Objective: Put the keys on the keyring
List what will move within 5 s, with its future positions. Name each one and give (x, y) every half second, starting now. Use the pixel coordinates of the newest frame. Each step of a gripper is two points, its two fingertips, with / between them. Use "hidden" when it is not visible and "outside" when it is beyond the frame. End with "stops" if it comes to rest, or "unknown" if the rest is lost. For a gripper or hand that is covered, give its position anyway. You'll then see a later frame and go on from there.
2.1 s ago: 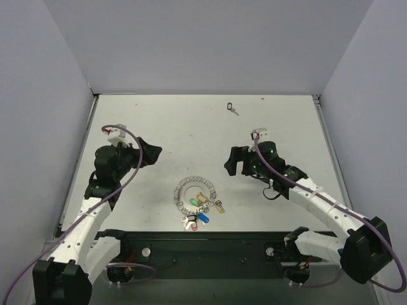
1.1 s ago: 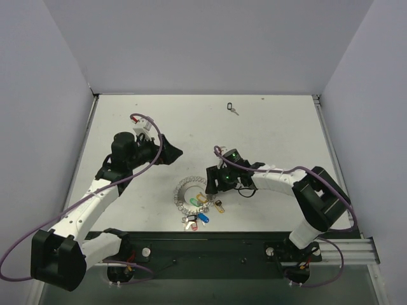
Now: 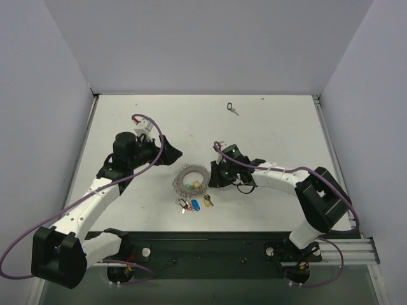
metal key ring disc with tagged keys: (192, 180) (203, 168) (209, 172) stops
robot's left gripper: (166, 151)/(181, 153) (164, 154)/(179, 154) (165, 157)/(180, 157) (169, 161)/(185, 160) (179, 152)/(194, 151) (182, 151)/(196, 149) (178, 151)/(192, 148) (172, 161)/(187, 158) (171, 161)/(185, 158) (164, 159)/(179, 155) (163, 158)/(177, 154)
robot's right gripper: (210, 185)/(211, 185) (206, 180)/(212, 178) (207, 174)/(221, 170) (216, 163)/(231, 162) (215, 156)/(229, 157) (211, 151)/(224, 152) (194, 160)/(206, 158) (194, 171)/(206, 168) (194, 169)/(206, 166) (188, 173)/(199, 167) (188, 169)/(199, 164)

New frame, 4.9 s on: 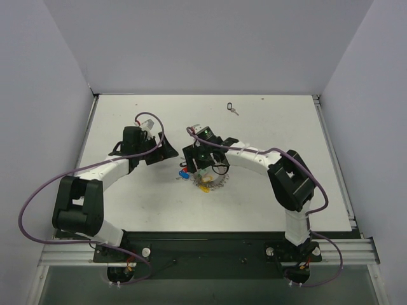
metal key ring disc with tagged keys: (209, 172) (209, 172) (209, 172) (207, 171) (182, 160) (206, 194) (215, 204) (202, 184) (224, 208) (216, 197) (216, 196)
robot's left gripper: (163, 158)/(177, 154) (163, 158)/(177, 153) (163, 158)/(177, 153) (163, 158)/(177, 154) (156, 155)/(171, 150) (146, 152)/(162, 147) (147, 155)/(162, 150) (147, 155)/(162, 150) (148, 155)/(163, 150) (150, 157)/(165, 152) (164, 167)/(178, 164)
robot's right gripper: (188, 170)/(200, 165) (191, 168)/(199, 164) (193, 166)/(197, 164) (192, 164)/(193, 163) (185, 152)/(187, 151) (191, 177)/(192, 177) (204, 191)/(205, 190) (195, 173)/(197, 172) (211, 198)/(212, 197) (200, 185)/(202, 184) (199, 181)/(210, 176)

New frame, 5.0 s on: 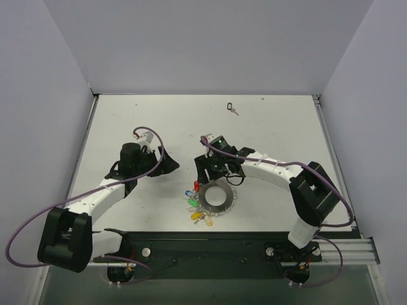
robot's left gripper: (164, 167)/(178, 165) (181, 178)/(192, 180) (188, 185)/(199, 187) (187, 187)/(197, 189) (187, 188)/(197, 190) (186, 188)/(196, 190) (185, 188)/(195, 190) (183, 188)/(194, 191) (184, 181)/(194, 186) (187, 180)/(195, 186) (189, 178)/(197, 185)
robot's right gripper: (199, 181)/(210, 176) (214, 176)/(226, 174) (217, 181)/(229, 179) (211, 193)/(222, 188) (207, 204)/(214, 200) (206, 210)/(211, 207) (207, 211)/(208, 210) (204, 206)/(206, 205) (205, 203)/(207, 202) (206, 193)/(207, 192) (208, 185)/(210, 184)

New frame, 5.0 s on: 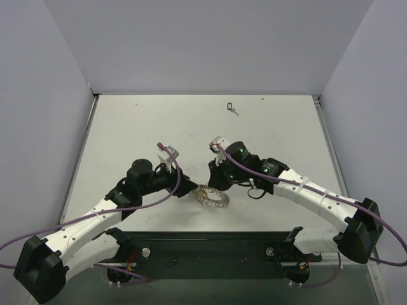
metal key ring disc with tagged keys: (211, 196) (211, 195) (215, 200) (214, 202) (218, 197) (219, 195) (217, 207) (216, 217) (216, 217) (211, 210) (204, 194)
robot's left gripper: (189, 178)/(197, 185) (193, 175)/(200, 182) (201, 180)/(206, 188) (205, 183)/(209, 191) (207, 184)/(210, 192) (209, 183)/(211, 190) (209, 183)/(212, 189) (197, 178)/(202, 183) (197, 186)/(201, 189) (188, 179)/(195, 181) (180, 173)/(191, 177)
robot's right gripper: (208, 185)/(210, 184) (209, 188)/(210, 186) (211, 189)/(213, 188) (211, 192)/(212, 191) (213, 188)/(214, 187) (213, 179)/(214, 178) (213, 174)/(215, 173) (216, 190)/(221, 185) (216, 205)/(219, 204) (207, 210)/(209, 209) (206, 180)/(207, 180)

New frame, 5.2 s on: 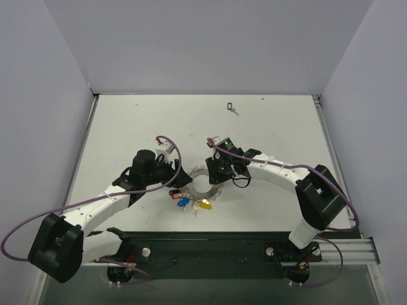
robot's left gripper: (181, 176)/(192, 179) (189, 185)/(199, 188) (191, 187)/(201, 190) (192, 187)/(202, 190) (198, 188)/(206, 191) (207, 189)/(213, 194) (211, 195)/(214, 199) (214, 198)/(216, 202) stops
robot's right gripper: (210, 183)/(215, 181) (216, 190)/(226, 186) (217, 189)/(225, 187) (214, 193)/(219, 191) (213, 195)/(220, 193) (216, 191)/(223, 189) (223, 188)/(230, 187) (222, 187)/(229, 186) (221, 190)/(228, 189) (215, 203)/(220, 201) (218, 203)/(223, 202)

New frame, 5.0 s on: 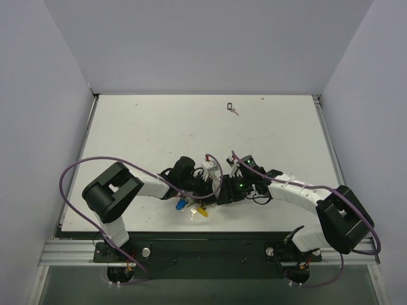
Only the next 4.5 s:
metal key ring disc with tagged keys: (203, 187) (203, 187) (203, 187) (203, 187) (203, 187) (203, 186) (204, 184) (205, 180) (207, 177) (208, 176)
robot's left gripper: (215, 199)/(217, 200) (215, 199)/(216, 200) (215, 198)/(216, 200) (215, 198)/(216, 199) (205, 189)/(208, 191) (209, 190)/(211, 192) (208, 186)/(210, 188) (207, 180)/(208, 182) (208, 168)/(209, 171) (210, 167)/(210, 169)
robot's right gripper: (217, 203)/(223, 202) (217, 203)/(222, 202) (216, 203)/(220, 203) (216, 202)/(217, 202) (216, 202)/(217, 202) (215, 197)/(216, 196) (215, 189)/(217, 189) (215, 177)/(216, 177) (214, 173)/(215, 172) (214, 172)/(215, 171)

